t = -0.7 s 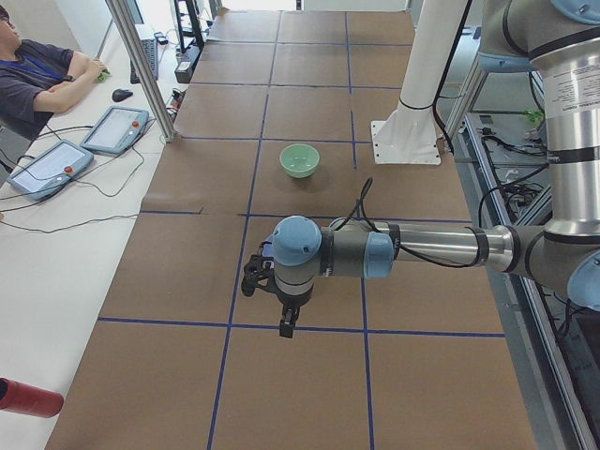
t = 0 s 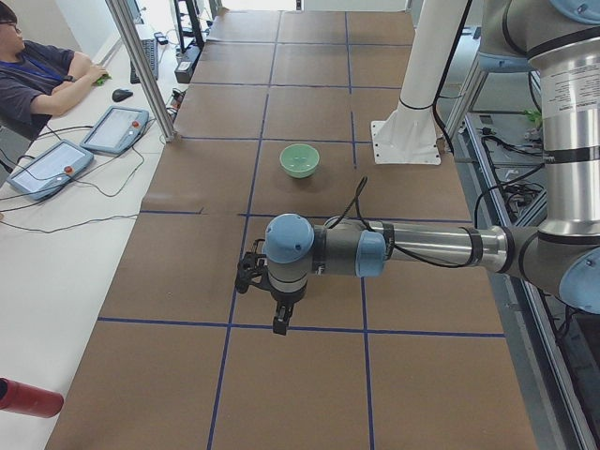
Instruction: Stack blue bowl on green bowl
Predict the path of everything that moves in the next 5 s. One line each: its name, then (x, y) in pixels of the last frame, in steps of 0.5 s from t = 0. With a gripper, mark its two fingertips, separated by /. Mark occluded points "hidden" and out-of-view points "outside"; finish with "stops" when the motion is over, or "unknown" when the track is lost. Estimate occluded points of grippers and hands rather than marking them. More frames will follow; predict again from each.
blue bowl: hidden hidden (284, 256) (284, 255) (283, 253) (283, 248) (285, 197) (288, 153) (296, 150) (298, 154) (298, 156)
robot gripper: (279, 334)/(282, 320) (279, 316)/(281, 303) (279, 299)/(281, 285) (280, 286)/(282, 274) (283, 277)/(284, 269) (286, 265)/(286, 260) (293, 211)/(293, 207) (301, 164)/(299, 161) (310, 159)/(307, 157) (314, 162)/(310, 160) (315, 165)/(310, 161)

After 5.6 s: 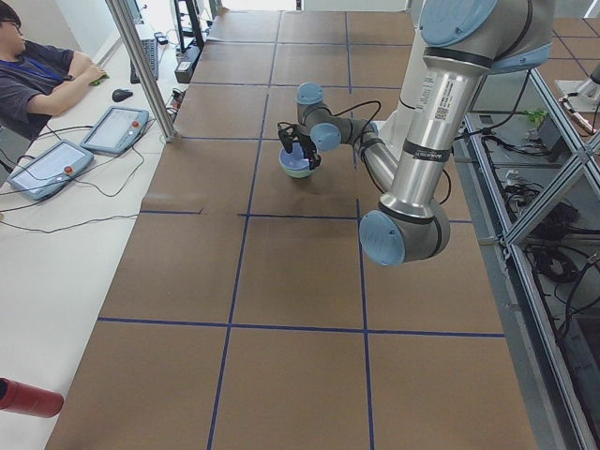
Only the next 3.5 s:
robot gripper: (316, 168)/(309, 160) (302, 177)/(299, 168) (286, 240)/(287, 229) (270, 302)/(275, 290) (286, 334)/(289, 320) (291, 339)/(293, 325) (294, 341)/(296, 327) (295, 342)/(298, 328)

